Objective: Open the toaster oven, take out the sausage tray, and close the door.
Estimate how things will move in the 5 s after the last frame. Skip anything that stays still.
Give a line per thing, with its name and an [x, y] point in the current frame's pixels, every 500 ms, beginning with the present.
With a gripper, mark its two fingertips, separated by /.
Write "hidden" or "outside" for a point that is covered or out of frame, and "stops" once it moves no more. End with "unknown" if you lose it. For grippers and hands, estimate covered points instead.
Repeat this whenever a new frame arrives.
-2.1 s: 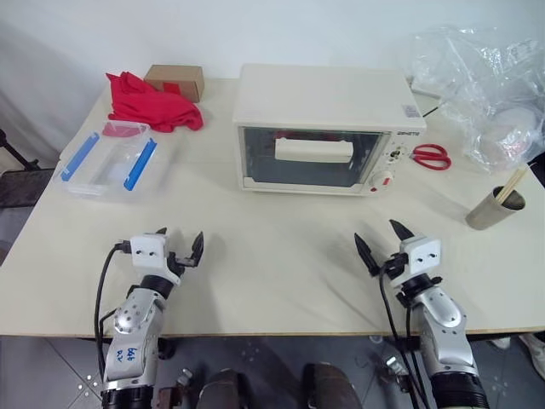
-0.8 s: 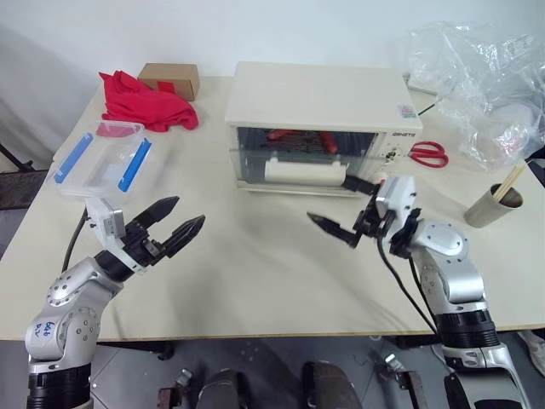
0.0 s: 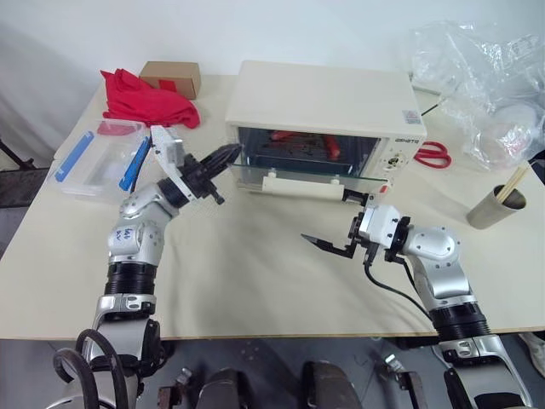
glass oven door with white handle: [307, 181] [311, 197] [305, 218] [298, 226] [292, 227] [290, 227] [289, 228] [288, 230] [290, 227] stops
metal baking tray: [303, 145] [312, 145] [311, 145] [306, 144] [300, 144] [296, 143] [294, 148] [291, 154] [293, 148] [293, 149] [297, 168]
red sausage: [289, 133] [297, 133] [297, 133] [291, 132] [286, 132] [282, 132] [281, 139] [283, 151] [295, 149] [295, 149] [299, 172]
red sausage: [331, 144] [340, 145] [339, 145] [334, 144] [328, 143] [324, 142] [323, 148] [323, 155] [323, 147] [323, 148] [329, 167]
white toaster oven: [324, 126] [334, 127] [333, 127] [327, 126] [321, 125] [317, 124] [314, 126] [310, 128] [313, 123] [312, 123] [317, 123]
left gripper: [239, 143]/[242, 147] [245, 171]/[248, 174] [246, 208]/[249, 211] [219, 219]/[231, 230] [198, 211]/[219, 229] [201, 210]/[222, 226] [203, 205]/[224, 222] [206, 197]/[228, 214] [216, 184]/[236, 201] [232, 140]/[252, 160] [224, 149]/[244, 168]
right gripper: [301, 234]/[329, 191] [361, 260]/[388, 220] [381, 250]/[408, 211] [342, 188]/[354, 162] [318, 154]/[317, 141] [305, 154]/[303, 145] [298, 161]/[296, 157] [295, 169]/[292, 165] [295, 162]/[293, 158] [295, 163]/[293, 159] [300, 188]/[298, 184]

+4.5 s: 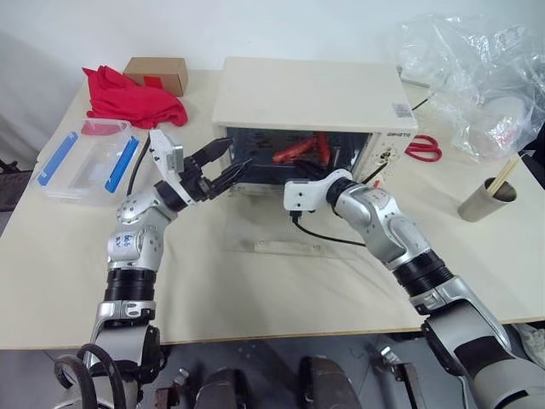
glass oven door with white handle: [290, 226] [292, 225] [295, 224] [295, 224] [295, 224] [296, 224] [296, 225] [297, 225] [297, 225] [301, 209] [309, 175]
metal baking tray: [293, 149] [297, 169] [301, 189] [294, 203] [278, 211] [271, 222] [248, 218] [212, 220] [160, 233] [153, 242] [187, 249]
red sausage: [295, 150] [299, 174] [303, 198] [299, 213] [285, 220] [280, 230] [255, 224] [221, 221] [177, 228] [173, 236] [205, 249]
red sausage: [324, 148] [330, 168] [336, 187] [330, 199] [315, 201] [309, 210] [281, 203] [243, 197] [192, 198] [186, 205] [221, 217]
white toaster oven: [312, 123] [318, 123] [324, 123] [325, 124] [325, 124] [327, 125] stops
left gripper: [233, 139]/[253, 159] [224, 150]/[243, 168] [214, 162]/[233, 177] [220, 184]/[231, 194] [239, 206]/[236, 211] [237, 224]/[233, 230] [216, 225]/[213, 231] [184, 231]/[183, 237] [140, 254]/[140, 259] [135, 263]/[135, 269] [161, 263]/[160, 269]
right gripper: [295, 164]/[293, 160] [300, 190]/[298, 186] [305, 217]/[304, 212] [303, 233]/[301, 228] [294, 242]/[290, 236] [290, 250]/[285, 245] [301, 263]/[299, 239] [322, 265]/[322, 235] [350, 250]/[350, 240] [350, 236]/[350, 233] [359, 220]/[360, 216]

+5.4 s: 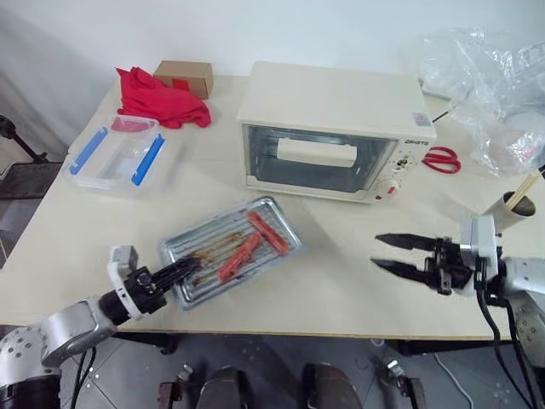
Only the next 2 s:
glass oven door with white handle: [316, 163] [330, 164] [343, 166] [332, 164] [323, 163]
metal baking tray: [232, 251] [292, 267] [315, 260] [307, 260] [301, 259]
red sausage: [240, 256] [299, 284] [320, 279] [313, 277] [307, 275]
red sausage: [268, 233] [331, 265] [361, 266] [354, 264] [347, 262]
white toaster oven: [334, 128] [350, 131] [364, 135] [352, 132] [341, 129]
left gripper: [200, 260]/[198, 266] [256, 262]/[253, 268] [283, 252]/[279, 258] [258, 250]/[257, 262] [163, 239]/[175, 272]
right gripper: [370, 259]/[375, 237] [382, 318]/[393, 267] [386, 315]/[401, 264] [388, 314]/[402, 265] [396, 308]/[409, 261]

